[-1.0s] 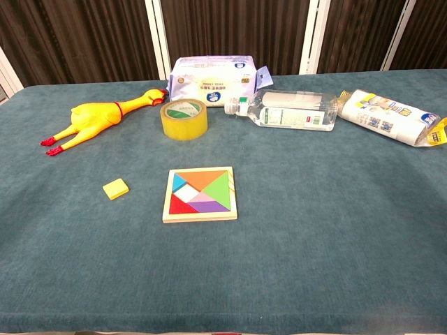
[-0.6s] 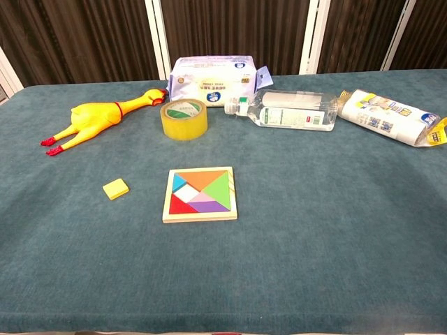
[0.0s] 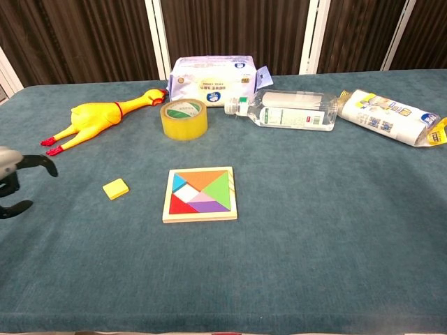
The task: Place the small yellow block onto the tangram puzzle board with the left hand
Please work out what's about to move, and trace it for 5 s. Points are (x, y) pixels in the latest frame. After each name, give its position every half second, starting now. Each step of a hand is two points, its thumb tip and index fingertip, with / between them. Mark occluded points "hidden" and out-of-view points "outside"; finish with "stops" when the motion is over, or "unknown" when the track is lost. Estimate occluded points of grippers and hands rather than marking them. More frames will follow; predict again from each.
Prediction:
small yellow square block: (116, 189) (116, 189) (116, 189) (116, 189) (117, 187) (131, 188) (158, 189) (175, 186) (190, 187) (196, 188) (198, 189)
wooden tangram puzzle board: (200, 195) (200, 195) (200, 195) (200, 195) (200, 195) (200, 195) (211, 195) (216, 195) stops
left robot hand: (31, 203)/(55, 174) (68, 199)/(92, 176) (97, 198)/(119, 178) (105, 199)/(125, 183) (111, 197)/(128, 181) (125, 198)/(142, 182) (152, 199)/(170, 184) (170, 197)/(187, 181) (185, 198)/(201, 183) (191, 198)/(207, 183) (193, 199)/(209, 184)

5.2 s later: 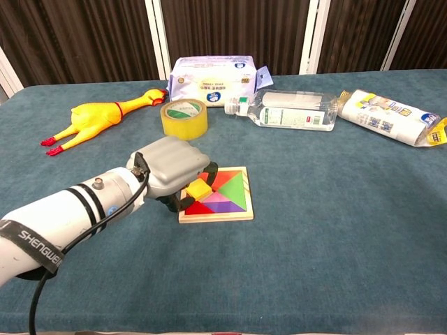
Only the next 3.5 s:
left robot hand: (193, 200)/(210, 184) (196, 201)/(213, 183) (197, 201)/(224, 173) (195, 198)/(225, 170) (196, 205)/(214, 192) (195, 204)/(210, 195) (185, 188)/(206, 172) (177, 170)/(209, 139)

